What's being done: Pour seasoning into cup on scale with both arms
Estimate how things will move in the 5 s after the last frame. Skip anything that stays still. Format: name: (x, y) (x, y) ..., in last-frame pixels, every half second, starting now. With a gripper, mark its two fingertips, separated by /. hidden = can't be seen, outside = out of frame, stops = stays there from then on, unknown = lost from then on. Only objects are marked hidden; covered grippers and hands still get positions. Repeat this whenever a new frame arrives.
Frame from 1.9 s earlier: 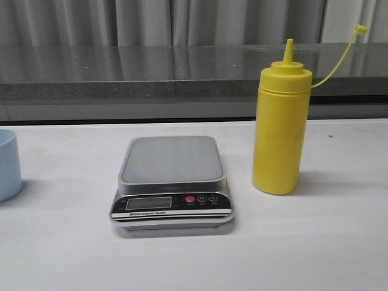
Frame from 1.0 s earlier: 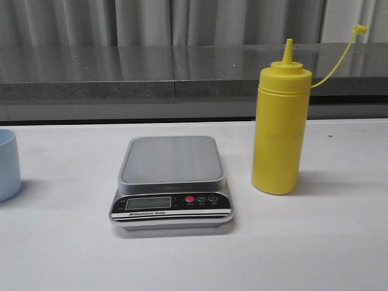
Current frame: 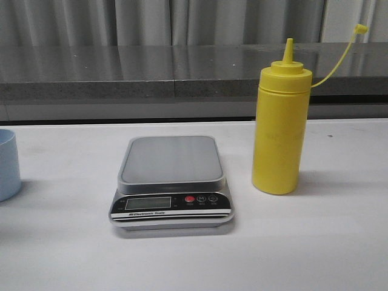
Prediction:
light blue cup: (1, 165) (1, 165) (1, 165) (1, 165) (0, 164) (11, 112) (104, 103) (162, 113) (164, 128) stops
robot's left gripper: outside outside outside outside outside outside (111, 47)/(113, 47) (163, 89)/(165, 89) (164, 101)/(166, 101) (160, 102)/(170, 102) (148, 95)/(181, 95)

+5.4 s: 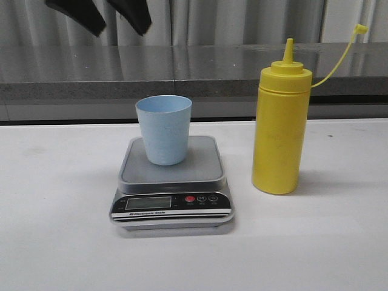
robot's left gripper: (104, 5)/outside outside outside stops
robot's right gripper: outside outside outside outside outside outside outside outside outside outside (341, 121)/(386, 110)

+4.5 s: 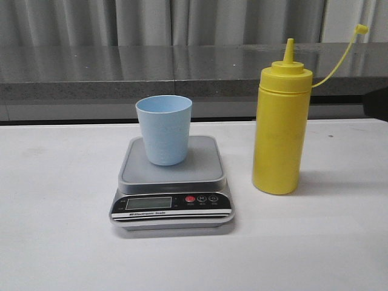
yellow squeeze bottle: (281, 126) (281, 126) (281, 126) (281, 126) (281, 126) (282, 117) (280, 97) (268, 83) (263, 75) (261, 76) (250, 73)
robot's right gripper: outside (341, 121)/(386, 110) (301, 135)/(340, 126) (269, 121)/(305, 112) (261, 128)/(293, 119) (263, 125)/(291, 117) (256, 103)/(282, 87) (249, 89)/(267, 61) (256, 102)/(262, 68) (243, 97)/(243, 60) (241, 96)/(236, 61)

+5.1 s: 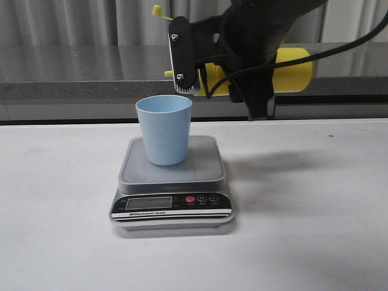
yellow squeeze bottle: (247, 73) (242, 71) (246, 69) (259, 64) (314, 43) (333, 32) (332, 39) (320, 65) (301, 102) (291, 122) (290, 124)
robot's right gripper: (243, 95)/(237, 60) (242, 93)/(230, 59) (245, 86)/(230, 52) (246, 89)/(247, 53) (293, 29)/(324, 0) (312, 29)/(349, 12) (311, 29)/(342, 25) (298, 56)/(323, 51) (279, 108)/(301, 101) (276, 126)/(296, 118) (275, 127)/(296, 118)

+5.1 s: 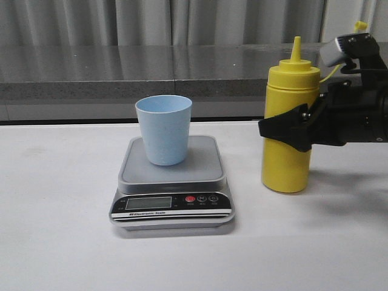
robot's right gripper: (275, 127)/(296, 118) (274, 127)/(297, 118) (274, 127)/(297, 118) (276, 130)/(299, 122) (274, 128)/(300, 120) (299, 128)/(326, 122) (311, 143)/(338, 136) (335, 136)/(366, 129) outside outside outside

